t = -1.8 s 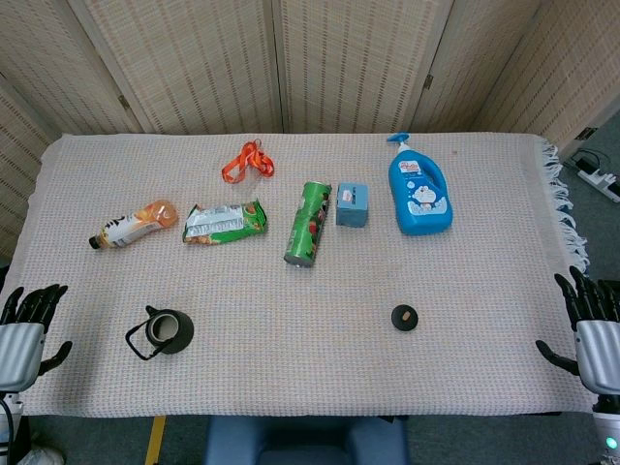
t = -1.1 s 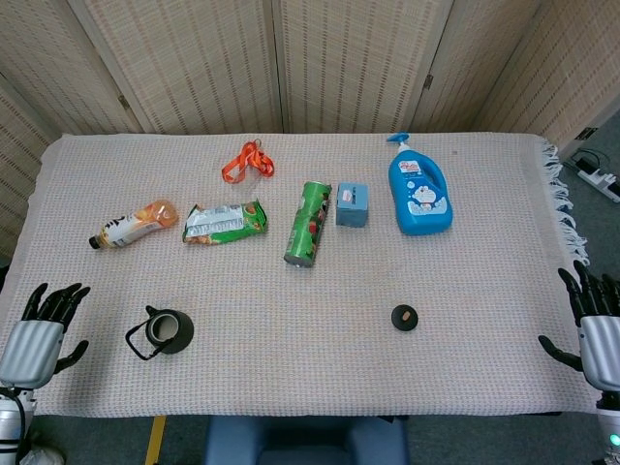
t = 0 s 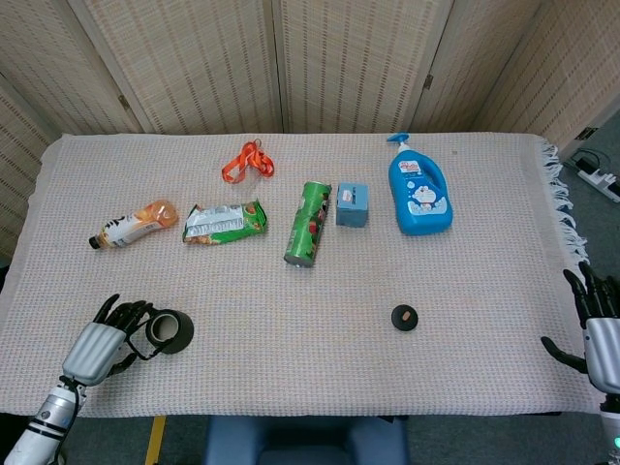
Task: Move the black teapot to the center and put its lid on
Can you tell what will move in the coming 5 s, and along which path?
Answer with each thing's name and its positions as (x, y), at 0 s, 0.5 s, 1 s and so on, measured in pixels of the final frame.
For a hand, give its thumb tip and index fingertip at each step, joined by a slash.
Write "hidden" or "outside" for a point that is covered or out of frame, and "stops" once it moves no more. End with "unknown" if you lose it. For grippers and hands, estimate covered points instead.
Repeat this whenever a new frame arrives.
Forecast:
black teapot: (166, 331) (167, 331) (170, 330) (172, 331) (211, 326) (256, 322) (290, 311) (310, 303) (313, 305) (309, 307) (306, 308)
left robot hand: (135, 355)/(152, 308) (145, 344)/(157, 310) (153, 339)/(167, 318) (165, 336)/(176, 320) (204, 322)/(217, 305) (254, 311)/(269, 295) (294, 302)/(312, 285) (318, 295)/(335, 277) (319, 296)/(337, 274) (312, 302)/(332, 271) (296, 302)/(315, 269)
right robot hand: (542, 338)/(565, 270) (542, 338)/(565, 270) (543, 338)/(566, 270) (544, 339)/(568, 271) (547, 340)/(572, 273) (550, 342)/(577, 275) stops

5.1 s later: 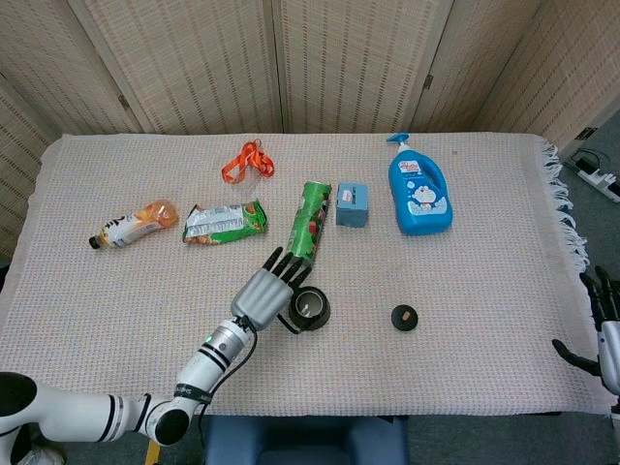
round black teapot lid: (404, 318) (404, 318) (404, 318) (404, 318) (404, 318) (404, 318) (404, 318) (395, 315) (356, 306) (323, 301) (305, 301)
left robot hand: (293, 301)/(311, 268) (226, 292)/(253, 235) (122, 285)/(127, 236) (105, 306)/(109, 259) (96, 315)/(99, 270) (93, 317)/(96, 271) (92, 317)/(94, 271) stops
right robot hand: (553, 340)/(581, 274) (540, 341)/(557, 272) (509, 340)/(508, 272) (465, 338)/(446, 279) (429, 336)/(400, 288) (416, 336)/(390, 297) (412, 334)/(391, 301) (401, 329)/(382, 300) (364, 319)/(341, 291) (331, 314)/(307, 286) (309, 315)/(287, 286)

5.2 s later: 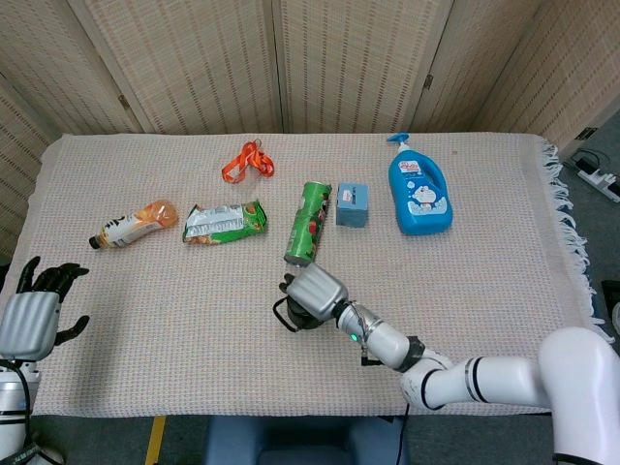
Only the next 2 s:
right robot hand: (303, 316)/(281, 287) (304, 320)/(280, 287) (306, 322)/(285, 292) (328, 312)/(306, 282) (359, 296)/(334, 264)

